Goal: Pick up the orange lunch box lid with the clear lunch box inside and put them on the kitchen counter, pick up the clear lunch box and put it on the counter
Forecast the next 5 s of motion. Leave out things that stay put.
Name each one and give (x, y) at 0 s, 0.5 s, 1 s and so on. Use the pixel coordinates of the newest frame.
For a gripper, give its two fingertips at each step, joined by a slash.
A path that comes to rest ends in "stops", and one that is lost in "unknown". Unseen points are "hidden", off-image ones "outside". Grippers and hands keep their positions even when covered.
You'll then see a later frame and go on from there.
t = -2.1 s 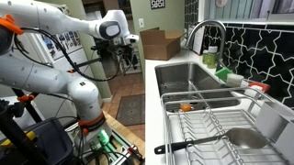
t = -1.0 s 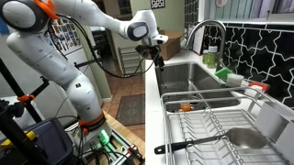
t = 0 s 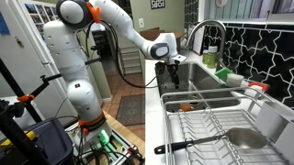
orange lunch box lid: (186, 107) (186, 107) (186, 107) (186, 107) (186, 107) (186, 107) (186, 107) (186, 107) (185, 103) (179, 94) (163, 83)
small clear lunch box: (185, 104) (185, 104) (185, 104) (185, 104) (185, 104) (185, 104) (185, 104) (185, 104) (185, 100) (179, 91) (163, 80)
gripper: (177, 88)/(174, 83) (185, 100)/(181, 94) (184, 105)/(181, 99) (185, 108)/(182, 102) (185, 110)/(184, 103) (185, 111)/(184, 106) (186, 111)/(185, 108) (186, 110)/(186, 110) (188, 106)/(188, 105) (183, 95)/(183, 94) (166, 85)/(166, 84)

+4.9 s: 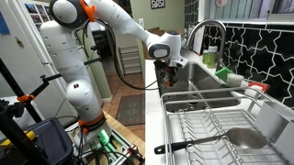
orange lunch box lid: (167, 84) (154, 80) (151, 85) stops
small clear lunch box: (167, 81) (154, 77) (151, 82) (151, 82) (151, 82) (151, 81) (151, 79) (151, 77) stops
gripper: (172, 86)/(171, 86) (156, 83)/(156, 82) (153, 87)/(153, 86) (153, 88)/(152, 87) (155, 88)/(152, 83) (154, 84)/(153, 83) (154, 83)/(153, 82) (154, 79)/(153, 78) (154, 73)/(153, 72) (154, 79)/(153, 78) (155, 79)/(153, 77)

